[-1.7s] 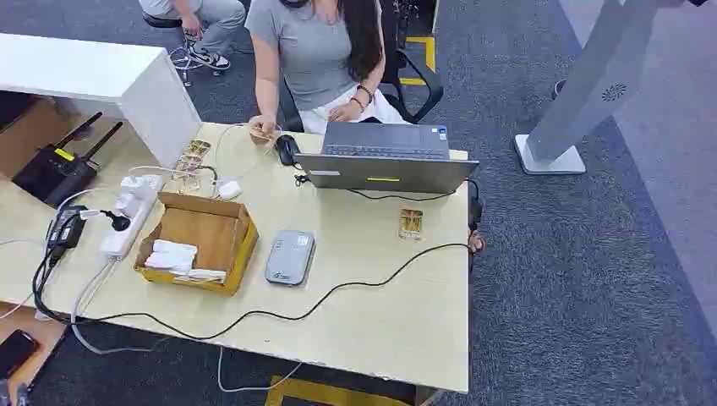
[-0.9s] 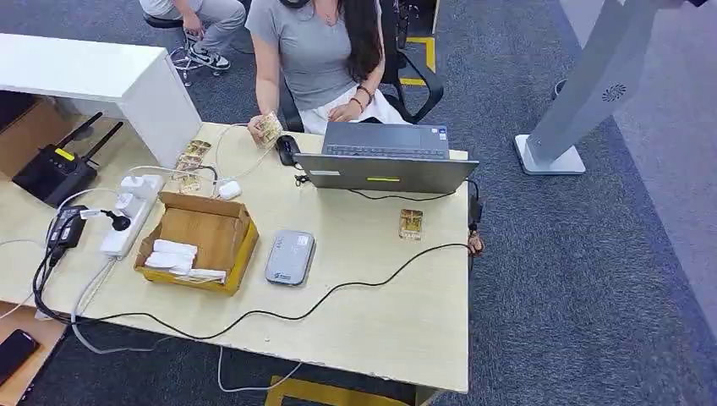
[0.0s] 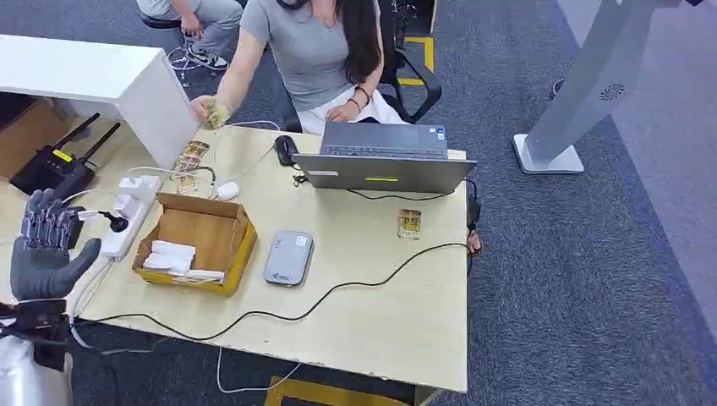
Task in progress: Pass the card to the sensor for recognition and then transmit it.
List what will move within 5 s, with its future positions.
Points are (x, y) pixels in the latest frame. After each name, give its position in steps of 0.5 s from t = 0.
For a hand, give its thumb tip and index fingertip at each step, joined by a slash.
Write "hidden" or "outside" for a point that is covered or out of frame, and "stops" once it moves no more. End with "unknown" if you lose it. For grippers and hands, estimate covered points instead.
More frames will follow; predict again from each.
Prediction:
gold patterned card: (218, 116) (190, 129) (180, 132) (182, 127) (183, 123) (203, 146) (232, 185) (259, 222) (277, 244) (276, 232) (227, 143)
left robot hand: (96, 242)/(73, 210) (152, 205)/(107, 150) (175, 178)/(133, 123) (177, 157)/(153, 119) (179, 135)/(172, 115) (203, 151)/(204, 138) (235, 190)/(237, 176) (262, 225)/(264, 212) (279, 247)/(282, 233) (278, 234)/(280, 219) (229, 147)/(231, 134)
human hand on the left: (213, 104)/(210, 122) (186, 123)/(180, 133) (177, 126)/(172, 135) (180, 120)/(179, 130) (183, 114)/(187, 125) (226, 127)/(225, 138) (260, 141)/(254, 151) (263, 144)/(258, 154) (263, 145)/(258, 156) (251, 145)/(251, 156) (214, 111)/(225, 133)

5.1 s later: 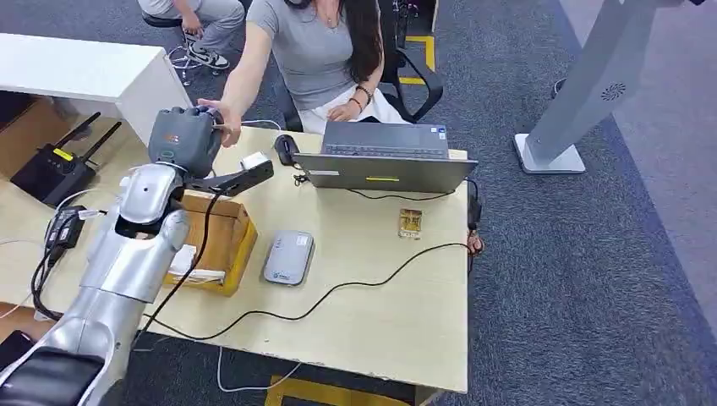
gold patterned card: (215, 121) (220, 117) (257, 179) stops
gold patterned card: hidden hidden hidden hidden hidden hidden hidden hidden hidden (200, 275) (182, 207)
left robot hand: (216, 127)/(218, 113) (213, 137)/(212, 96) (239, 178)/(230, 107) (239, 257)/(221, 192) (213, 319)/(212, 249) (202, 315)/(202, 247) (191, 312)/(191, 245) (192, 309)/(191, 243) (195, 300)/(195, 252) (196, 280)/(200, 266) (179, 211)/(181, 196)
human hand on the left: (205, 103)/(220, 127) (213, 111)/(217, 128) (248, 164)/(237, 170) (269, 147)/(263, 156) (295, 139)/(286, 151) (295, 139)/(286, 151) (295, 139)/(286, 151) (295, 139)/(286, 151) (295, 139)/(286, 151) (295, 139)/(286, 151) (278, 140)/(272, 155)

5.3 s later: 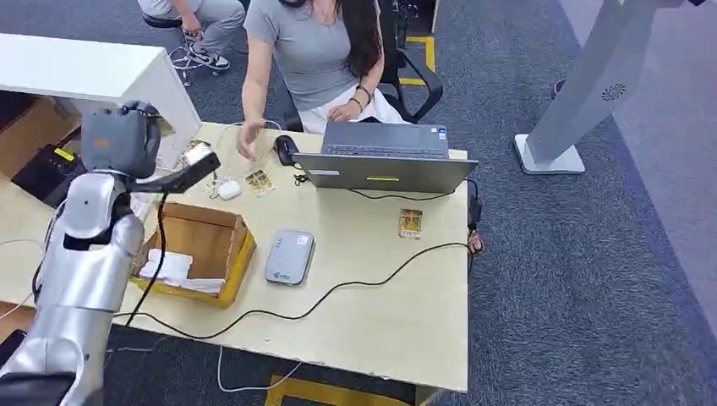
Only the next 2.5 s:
gold patterned card: (159, 124) (147, 91) (197, 130) (248, 169) (263, 177) (268, 176)
left robot hand: (155, 128)/(155, 111) (143, 96)/(141, 77) (123, 151)/(87, 147) (102, 206)/(33, 216) outside outside
human hand on the left: (251, 140)/(251, 159) (155, 89)/(155, 105) (199, 125)/(195, 137) (244, 161)/(235, 168) (263, 168)/(254, 176) (270, 167)/(262, 178)

